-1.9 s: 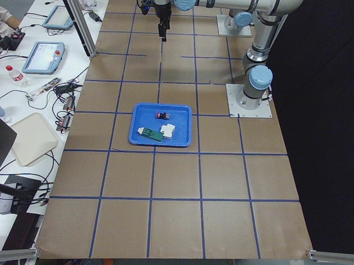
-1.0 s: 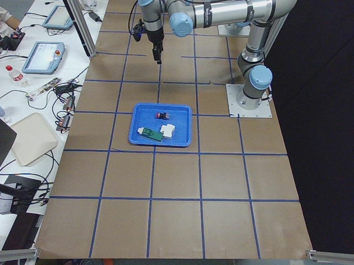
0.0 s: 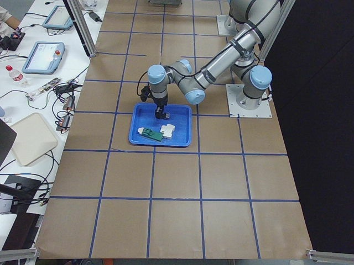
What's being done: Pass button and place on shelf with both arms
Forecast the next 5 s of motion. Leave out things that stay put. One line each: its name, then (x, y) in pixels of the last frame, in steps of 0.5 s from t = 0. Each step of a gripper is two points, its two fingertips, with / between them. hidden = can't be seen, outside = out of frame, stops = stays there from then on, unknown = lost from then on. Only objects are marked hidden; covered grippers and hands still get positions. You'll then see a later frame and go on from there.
robot's left gripper: (161, 118)/(165, 105) (165, 121)/(169, 109) (168, 122)/(171, 111) (167, 118)/(170, 113) (157, 102)/(162, 99) (153, 76)/(159, 75) (157, 44)/(163, 45) (161, 20)/(167, 21) (162, 10)/(168, 11) (161, 3)/(167, 4) (162, 1)/(168, 3)

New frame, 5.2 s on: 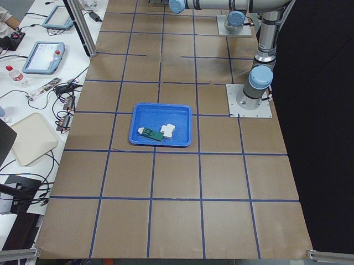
robot's left gripper: (163, 1)/(169, 3) (163, 1)/(169, 2) (163, 1)/(169, 2) (163, 1)/(169, 3) (163, 1)/(169, 2) (163, 1)/(169, 2) (163, 1)/(169, 2) (162, 1)/(169, 2) outside/(173, 2) (158, 5)/(172, 6) (156, 19)/(170, 18)

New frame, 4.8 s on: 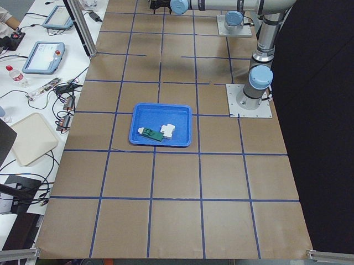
robot's left gripper: (155, 13)/(170, 14) (158, 30)/(172, 27) (161, 42)/(174, 35) (164, 44)/(172, 33) (167, 44)/(170, 32) (169, 47)/(169, 36) (165, 47)/(164, 35) (163, 44)/(163, 33) stops

